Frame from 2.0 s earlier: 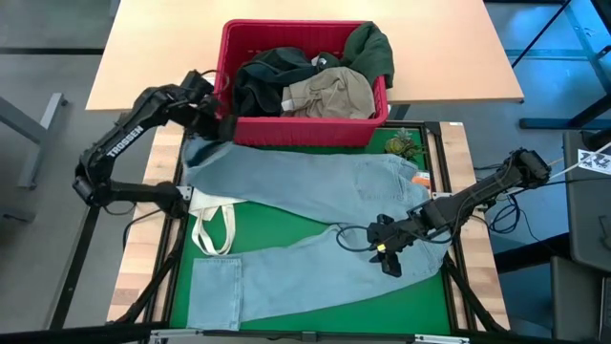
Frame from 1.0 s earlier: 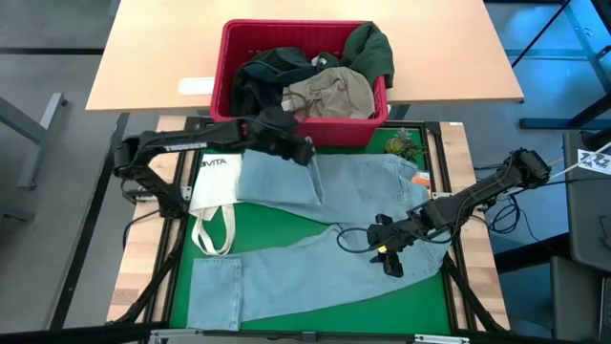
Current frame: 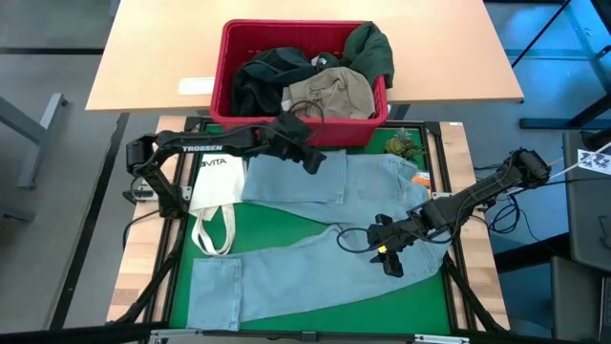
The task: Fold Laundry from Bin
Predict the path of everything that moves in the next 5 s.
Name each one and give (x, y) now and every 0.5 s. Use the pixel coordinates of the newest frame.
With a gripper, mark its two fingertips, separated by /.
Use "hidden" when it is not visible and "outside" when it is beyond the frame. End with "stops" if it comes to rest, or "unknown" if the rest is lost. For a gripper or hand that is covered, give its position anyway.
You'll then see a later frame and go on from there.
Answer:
light blue jeans: (326, 238) (326, 238) (326, 238) (326, 238) (326, 238) (326, 238) (326, 238) (330, 236) (339, 231) stops
left gripper: (326, 159)/(323, 149) (297, 174)/(298, 161) (267, 217)/(273, 203) (251, 247)/(259, 236) (244, 257)/(250, 249) (238, 267)/(242, 263) (243, 272)/(246, 269) (271, 265)/(274, 262) (310, 249)/(313, 246) stops
right gripper: (369, 261)/(367, 247) (369, 261)/(367, 247) (369, 261)/(367, 247) (369, 261)/(367, 247) (369, 261)/(367, 247) (369, 261)/(367, 247) (369, 261)/(367, 247) (367, 263)/(364, 250) (361, 268)/(358, 255) (344, 276)/(342, 263) (334, 283)/(333, 271)

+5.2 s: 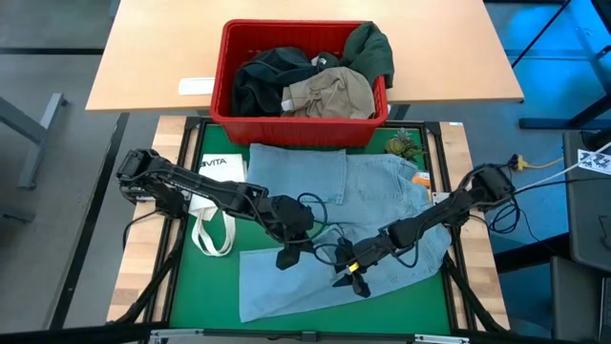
light blue jeans: (339, 231) (340, 232) (341, 232) (342, 232) (342, 232) (342, 232) (341, 232) (335, 233) (326, 234) stops
left gripper: (313, 252)/(316, 248) (318, 251)/(321, 248) (323, 250)/(326, 247) (325, 251)/(328, 246) (318, 258)/(321, 246) (300, 268)/(305, 252) (260, 283)/(268, 275) (246, 286)/(250, 283) (228, 286)/(232, 283) (225, 283)/(229, 279) (232, 271)/(239, 262)
right gripper: (332, 286)/(332, 273) (343, 290)/(343, 279) (355, 294)/(353, 286) (365, 298)/(363, 291) (371, 303)/(367, 294) (375, 308)/(370, 297) (373, 309)/(367, 299) (372, 307)/(364, 296) (382, 296)/(377, 284) (402, 284)/(398, 271) (408, 288)/(402, 276)

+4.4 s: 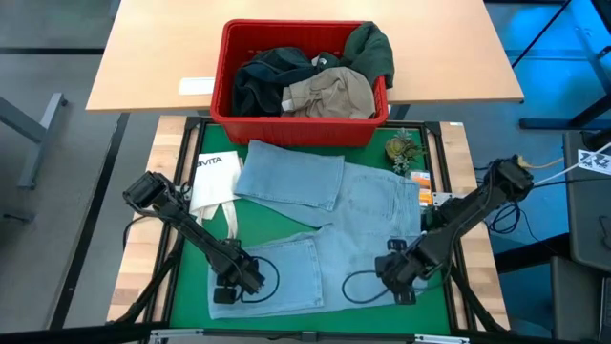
left gripper: (223, 286)/(227, 283) (231, 273)/(237, 266) (238, 261)/(247, 248) (248, 231)/(254, 218) (258, 201)/(262, 188) (244, 201)/(246, 197) (238, 204)/(240, 200) (234, 190)/(235, 184) (230, 177)/(231, 168) (229, 165)/(229, 154) (240, 161)/(239, 147)
right gripper: (401, 283)/(397, 270) (407, 287)/(401, 275) (412, 291)/(406, 280) (404, 278)/(399, 266) (395, 265)/(391, 251) (376, 230)/(376, 219) (377, 231)/(377, 220) (374, 232)/(373, 220) (370, 232)/(369, 220) stops

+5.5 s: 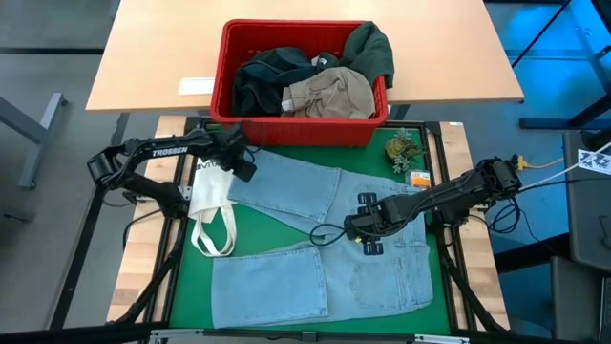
light blue jeans: (324, 243) (324, 243) (326, 243) (329, 244) (332, 246) (334, 249) (336, 252) stops
left gripper: (243, 168)/(242, 159) (245, 166)/(245, 161) (263, 159)/(263, 156) (290, 164)/(290, 160) (320, 176)/(320, 172) (353, 183)/(353, 179) (383, 190)/(383, 186) (393, 197)/(393, 193) (394, 202)/(394, 198) (395, 204)/(395, 200) (395, 211)/(396, 206)
right gripper: (368, 232)/(366, 221) (368, 232)/(366, 221) (366, 232)/(364, 220) (363, 226)/(361, 214) (368, 217)/(366, 204) (377, 211)/(375, 197) (382, 208)/(380, 193) stops

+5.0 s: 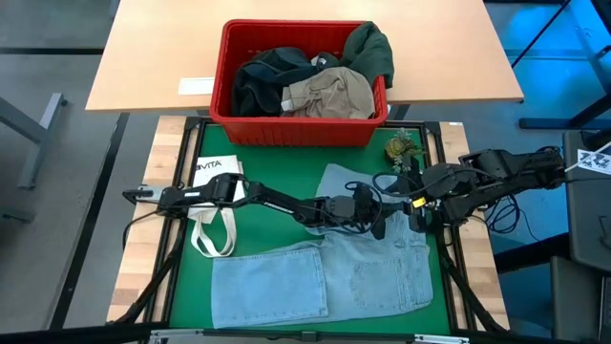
left gripper: (395, 211)/(396, 206) (401, 210)/(399, 197) (379, 186)/(377, 171) (356, 183)/(353, 170) (348, 187)/(345, 174) (349, 195)/(348, 183) (348, 196)/(348, 192) (337, 197)/(337, 193) (331, 215)/(332, 208) (328, 228)/(330, 220) (330, 232)/(332, 224)
right gripper: (384, 205)/(382, 192) (388, 205)/(386, 192) (405, 213)/(404, 199) (405, 219)/(402, 207) (400, 223)/(396, 212) (392, 226)/(389, 216) (390, 226)/(388, 223) (399, 225)/(397, 221) (403, 224)/(401, 220) stops

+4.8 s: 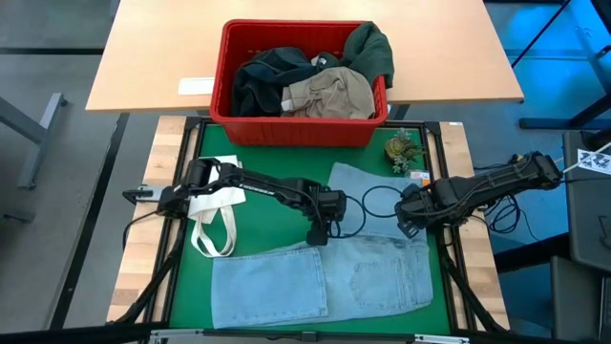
left gripper: (329, 231)/(331, 224) (330, 233)/(332, 226) (331, 235)/(333, 227) (333, 237)/(335, 231) (336, 229)/(337, 225) (341, 210)/(341, 206) (346, 190)/(346, 186) (347, 177)/(347, 173) (343, 175)/(342, 169) (323, 189)/(324, 176) (295, 248)/(302, 235)
right gripper: (406, 226)/(404, 222) (404, 222)/(400, 212) (399, 234)/(395, 226) (398, 236)/(396, 231) (398, 233)/(396, 229) (397, 220)/(396, 216) (396, 204)/(395, 200) (394, 194)/(393, 190) (391, 193)/(390, 187) (391, 194)/(389, 183) (386, 223)/(384, 210)

